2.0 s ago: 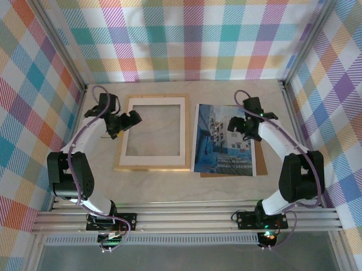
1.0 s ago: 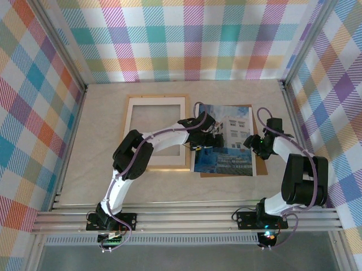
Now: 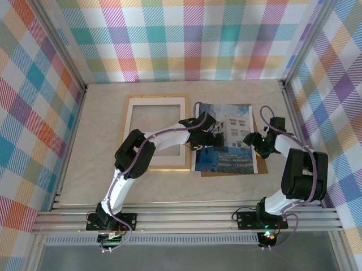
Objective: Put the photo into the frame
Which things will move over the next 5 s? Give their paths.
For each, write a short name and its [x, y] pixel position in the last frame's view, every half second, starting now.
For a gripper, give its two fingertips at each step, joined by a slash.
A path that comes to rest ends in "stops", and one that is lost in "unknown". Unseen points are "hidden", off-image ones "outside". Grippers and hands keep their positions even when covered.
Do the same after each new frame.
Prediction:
photo print of buildings: [225, 139] [224, 138] [225, 141] [226, 142] [225, 141] [225, 138] [224, 133] [227, 129] [231, 126] [231, 116] [210, 94]
robot's left gripper: [202, 148]/[220, 145] [202, 148]/[220, 145] [202, 148]/[220, 145] [202, 148]/[220, 145] [203, 145]/[221, 145] [202, 140]/[219, 147] [227, 152]/[239, 169] [236, 149]/[244, 161] [239, 152]/[241, 154] [234, 140]/[234, 141] [181, 102]/[181, 102]
robot's right gripper: [245, 143]/[254, 151] [243, 140]/[252, 148] [244, 146]/[253, 154] [248, 153]/[253, 158] [251, 154]/[252, 154] [254, 143]/[254, 143] [252, 127]/[252, 127] [251, 123]/[252, 124] [251, 123]/[251, 123] [252, 94]/[263, 105] [243, 94]/[253, 104]

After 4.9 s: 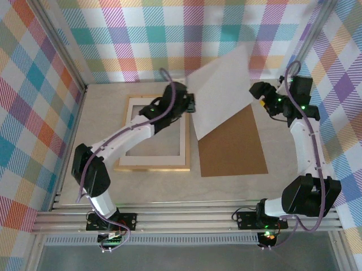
photo print of buildings: [218, 89] [179, 113] [170, 116] [167, 119] [165, 120] [165, 123] [166, 127] [161, 129] stops
robot's left gripper: [192, 99]/[192, 99] [165, 125]/[165, 125] [155, 133]/[155, 133] [152, 140]/[153, 139] [152, 143]/[152, 143] [137, 155]/[148, 138] [110, 144]/[122, 128] stops
robot's right gripper: [250, 90]/[259, 101] [211, 119]/[221, 128] [197, 136]/[206, 146] [189, 134]/[195, 141] [190, 134]/[192, 137] [191, 134]/[191, 134] [190, 134]/[190, 134] [186, 137]/[186, 137] [184, 134]/[184, 134] [181, 130]/[181, 130] [184, 133]/[184, 133]

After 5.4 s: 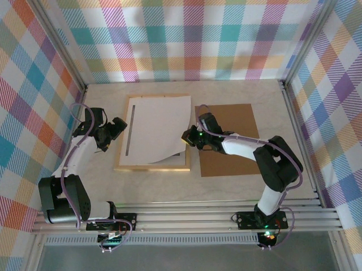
photo print of buildings: [159, 130] [157, 130] [155, 128] [154, 123] [154, 118] [147, 114] [141, 121] [141, 132] [144, 131] [149, 129] [150, 129]
robot's left gripper: [110, 142]/[123, 127] [110, 142]/[123, 127] [111, 142]/[124, 127] [111, 141]/[124, 127] [109, 141]/[122, 126] [102, 134]/[115, 118] [96, 138]/[109, 122] [97, 138]/[109, 122] [99, 139]/[111, 123] stops
robot's right gripper: [181, 138]/[182, 138] [174, 134]/[175, 135] [172, 133]/[180, 138] [172, 125]/[180, 130] [174, 120]/[174, 120] [153, 96]/[153, 96] [143, 106]/[143, 106] [159, 130]/[160, 130] [165, 128]/[165, 128] [170, 126]/[171, 126] [172, 126]/[172, 126]

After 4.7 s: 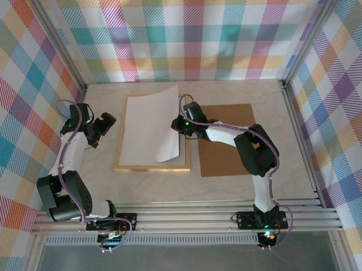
robot's left gripper: [100, 138]/[112, 122] [100, 138]/[112, 122] [100, 138]/[112, 122] [101, 138]/[113, 122] [102, 138]/[114, 122] [112, 136]/[125, 122] [161, 135]/[178, 127] [196, 143]/[214, 138] [198, 145]/[215, 141] stops
robot's right gripper: [172, 126]/[172, 126] [171, 126]/[172, 127] [170, 127]/[170, 127] [167, 124]/[175, 129] [171, 127]/[184, 133] [192, 113]/[210, 117] [231, 117]/[249, 123] [251, 127]/[267, 136] [250, 128]/[265, 137] [251, 128]/[265, 137] [244, 128]/[257, 136]

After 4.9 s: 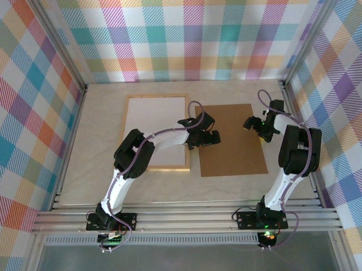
brown backing board: [228, 140] [228, 140] [226, 139] [224, 137] [218, 135] [207, 137] [205, 137] [205, 136] [205, 136] [207, 131] [208, 127]
robot's left gripper: [198, 146]/[216, 142] [198, 146]/[216, 142] [199, 145]/[217, 142] [200, 138]/[219, 135] [189, 136]/[207, 131] [180, 133]/[198, 128] [163, 133]/[181, 129] [173, 133]/[189, 128] [176, 134]/[191, 129] [181, 123]/[192, 119] [191, 122]/[196, 120]
robot's right gripper: [245, 128]/[258, 137] [244, 128]/[257, 136] [244, 128]/[257, 136] [244, 128]/[257, 136] [232, 127]/[246, 135] [223, 128]/[236, 136] stops

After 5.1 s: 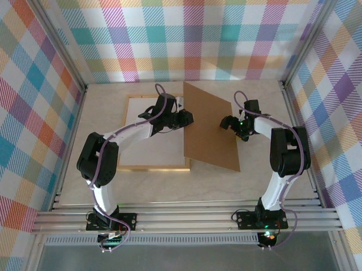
photo print of buildings: [154, 131] [154, 131] [154, 131] [154, 131] [154, 131] [154, 131] [154, 131] [155, 131] [163, 130] [170, 129] [176, 129]
brown backing board: [209, 127] [203, 121] [187, 99] [189, 101] [190, 105] [190, 111] [193, 110] [194, 110] [193, 112] [191, 114] [189, 115]
wooden picture frame: [154, 132] [154, 132] [154, 132] [154, 132] [154, 132] [154, 132] [154, 132] [155, 132] [163, 131] [171, 130] [177, 130]
robot's left gripper: [192, 121]/[194, 120] [187, 111]/[187, 111] [166, 96]/[166, 96] [168, 98]/[168, 98] [165, 101]/[166, 100] [142, 115]/[152, 104] [110, 133]/[125, 122] [117, 139]/[131, 129] [136, 137]/[149, 127] [136, 137]/[149, 126] [123, 137]/[134, 124]
robot's right gripper: [221, 127]/[234, 136] [217, 125]/[230, 133] [213, 119]/[219, 124] [216, 116]/[218, 118] [219, 116]/[219, 116] [216, 115]/[216, 116] [217, 113]/[218, 113] [219, 114]/[219, 114] [219, 114]/[219, 114] [219, 112]/[219, 112] [210, 115]/[210, 115]

